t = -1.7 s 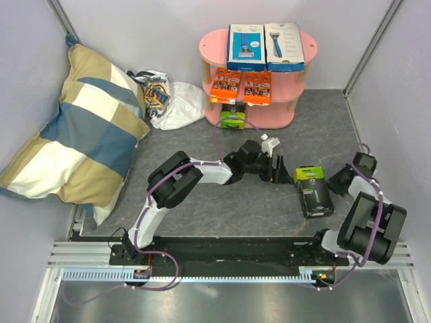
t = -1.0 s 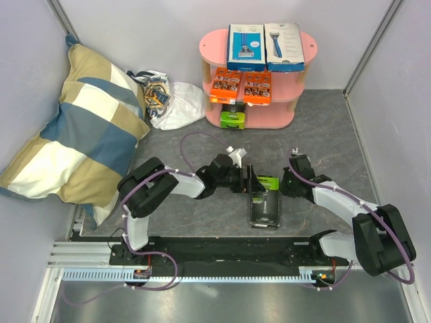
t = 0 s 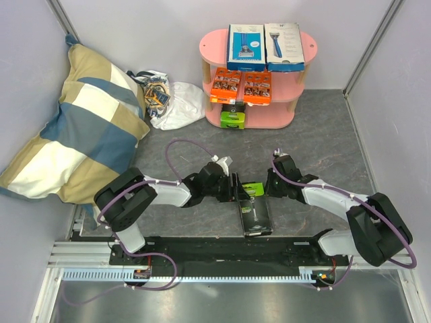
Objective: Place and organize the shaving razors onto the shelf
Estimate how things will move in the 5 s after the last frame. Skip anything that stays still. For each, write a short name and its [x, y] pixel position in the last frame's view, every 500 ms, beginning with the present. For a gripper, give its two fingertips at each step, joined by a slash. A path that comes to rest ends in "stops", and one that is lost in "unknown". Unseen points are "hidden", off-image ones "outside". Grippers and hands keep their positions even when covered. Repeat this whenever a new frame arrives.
black and green razor box: [255, 209] [247, 221] [240, 228] [237, 228] [234, 228] [232, 228] [230, 228] [233, 229] [235, 226] [235, 215] [235, 203]
robot's left gripper: [239, 200]/[250, 199] [231, 219]/[241, 219] [218, 232]/[235, 234] [217, 241]/[234, 243] [223, 244]/[238, 240] [221, 242]/[238, 235] [215, 237]/[232, 231] [223, 236]/[237, 235] [225, 227]/[234, 229] [223, 217]/[234, 220] [225, 203]/[234, 204]
robot's right gripper: [262, 193]/[264, 193] [254, 209]/[255, 209] [250, 221]/[251, 221] [249, 222]/[251, 222] [251, 230]/[252, 230] [251, 233]/[252, 232] [249, 233]/[250, 233] [248, 239]/[249, 238] [248, 237]/[248, 237] [247, 220]/[248, 220] [248, 205]/[251, 205]

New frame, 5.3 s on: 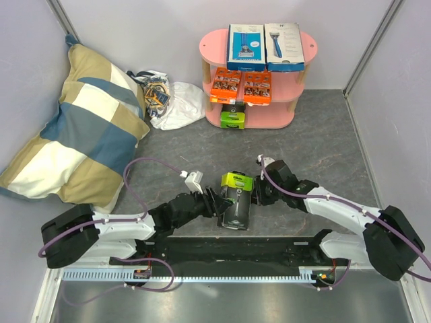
black and green razor box: [236, 201] [226, 189] [223, 170] [229, 160] [226, 160] [228, 163] [228, 155] [226, 147] [225, 144] [226, 146] [235, 150]
robot's left gripper: [224, 200]/[232, 201] [214, 184]/[221, 183] [209, 168]/[213, 166] [217, 159]/[221, 156] [216, 159]/[223, 158] [224, 168]/[226, 169] [220, 156]/[222, 155] [222, 152]/[223, 148] [222, 150]/[222, 147] [222, 153]/[224, 147] [210, 149]/[217, 147]
robot's right gripper: [250, 201]/[252, 200] [249, 193]/[264, 192] [238, 190]/[245, 190] [227, 179]/[231, 180] [226, 175]/[228, 174] [231, 184]/[233, 181] [232, 176]/[241, 171] [235, 170]/[243, 169] [236, 165]/[240, 166] [237, 164]/[240, 166] [250, 162]/[253, 165]

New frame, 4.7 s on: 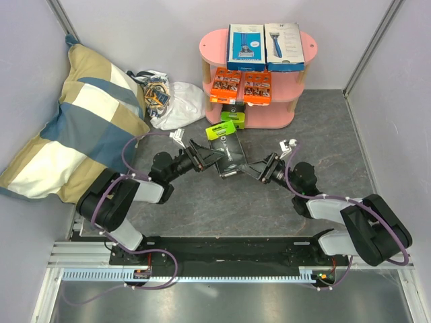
black and green razor box: [226, 149] [243, 152] [263, 151] [272, 139] [272, 125] [263, 114] [254, 109] stops
robot's left gripper: [220, 157]/[224, 152] [200, 147]/[210, 146] [195, 148]/[206, 146] [194, 149]/[206, 147] [195, 150]/[206, 148] [195, 151]/[206, 149] [196, 151]/[207, 150] [197, 151]/[207, 150] [196, 153]/[207, 151] stops
robot's right gripper: [240, 166]/[243, 168] [257, 165]/[260, 168] [278, 158]/[281, 163] [287, 146]/[290, 152] [289, 129]/[289, 136] [277, 118]/[278, 125] [269, 112]/[270, 119] [262, 114]/[263, 123] [261, 121]/[264, 132] [261, 127]/[265, 136] [261, 123]/[267, 134]

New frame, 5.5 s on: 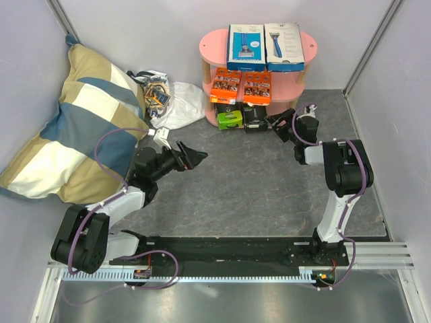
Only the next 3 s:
robot's left gripper: [194, 154]/[206, 154] [195, 156]/[206, 155] [195, 155]/[206, 154] [195, 156]/[207, 154] [194, 156]/[206, 155] [188, 142]/[203, 142] [176, 142]/[194, 141]
robot's right gripper: [267, 118]/[274, 127] [265, 114]/[269, 119] [260, 110]/[263, 114] [260, 114]/[264, 120] [269, 116]/[274, 125] [277, 118]/[290, 127] [289, 139]/[306, 149]

